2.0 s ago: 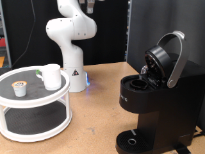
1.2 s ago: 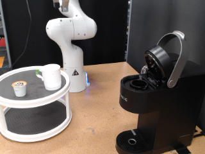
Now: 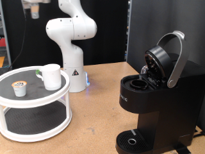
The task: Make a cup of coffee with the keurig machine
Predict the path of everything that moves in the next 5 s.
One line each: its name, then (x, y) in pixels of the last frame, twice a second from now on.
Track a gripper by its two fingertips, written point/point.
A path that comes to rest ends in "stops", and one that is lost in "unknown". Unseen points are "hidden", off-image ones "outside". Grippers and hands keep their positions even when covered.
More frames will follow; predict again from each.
white robot gripper: (35, 18)/(33, 13) (14, 23)/(15, 19) (9, 28)/(10, 23) (12, 45)/(10, 39) (16, 60)/(12, 52) (19, 71)/(14, 62) (22, 78)/(16, 69) (21, 80)/(17, 72) (21, 82)/(18, 73) (19, 83)/(18, 75) (18, 87)/(18, 78)

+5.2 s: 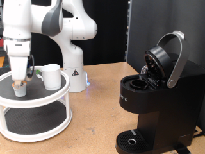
white coffee pod with orange rim: (20, 89) (20, 89) (20, 89) (20, 89) (20, 89) (20, 89) (20, 89) (20, 89) (19, 88) (19, 83) (22, 70)
white robot gripper: (17, 89)/(19, 80) (18, 89)/(19, 80) (13, 84)/(14, 76) (6, 88)/(9, 79) (7, 93)/(9, 84) (14, 93)/(13, 83) (20, 91)/(15, 82) (22, 90)/(17, 83) (23, 89)/(19, 84) (22, 83)/(19, 79) (24, 69)/(22, 66)

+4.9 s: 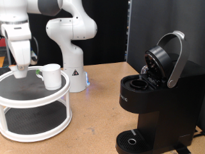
white coffee pod with orange rim: (19, 71) (35, 66) (50, 63) (61, 63) (80, 59) (93, 54) (103, 51) (112, 51) (119, 55) (123, 60) (128, 65)
white robot gripper: (21, 70)/(19, 66) (36, 65)/(34, 62) (50, 62)/(48, 59) (61, 62)/(59, 59) (80, 57)/(78, 55) (93, 53)/(90, 51) (104, 49)/(99, 48) (115, 49)/(109, 47) (122, 53)/(115, 51) (126, 58)/(120, 56) (131, 63)/(125, 61)

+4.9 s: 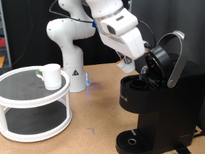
white coffee pod with orange rim: (126, 65) (136, 67) (137, 75) (137, 76) (137, 78) (137, 80) (138, 81) stops
white robot gripper: (129, 63)/(123, 60) (139, 65)/(133, 63) (141, 73)/(134, 70) (141, 76)/(134, 72) (142, 79)/(134, 74) (142, 82)/(135, 77) (147, 87)/(129, 76) (151, 81)/(132, 70) (149, 72)/(130, 61) (146, 72)/(126, 59) (143, 73)/(125, 61)

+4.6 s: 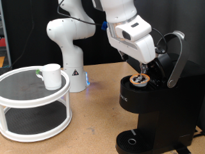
white robot gripper: (145, 72)/(126, 59) (143, 73)/(125, 62) (140, 74)/(124, 65) (137, 75)/(121, 66) (137, 75)/(122, 66) (141, 73)/(126, 65) (135, 66)/(121, 60) (129, 59)/(117, 53) (126, 51)/(115, 47) (121, 36)/(111, 34) (130, 36)/(118, 33)

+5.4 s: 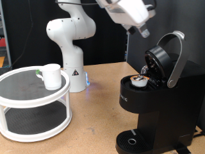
black coffee machine lid with silver handle: (167, 59) (167, 59) (167, 59) (167, 59) (167, 59) (168, 60) (167, 59) (166, 59) (164, 59) (157, 62) (153, 63)
white robot gripper: (147, 37)/(133, 33) (168, 35)/(152, 32) (178, 30)/(164, 29) (180, 27)/(175, 27) (186, 31)/(183, 32) (189, 34)/(185, 35) (190, 32)/(187, 33) (188, 36)/(185, 37) (181, 35)/(178, 35) (164, 38)/(161, 38) (154, 39)/(151, 39)

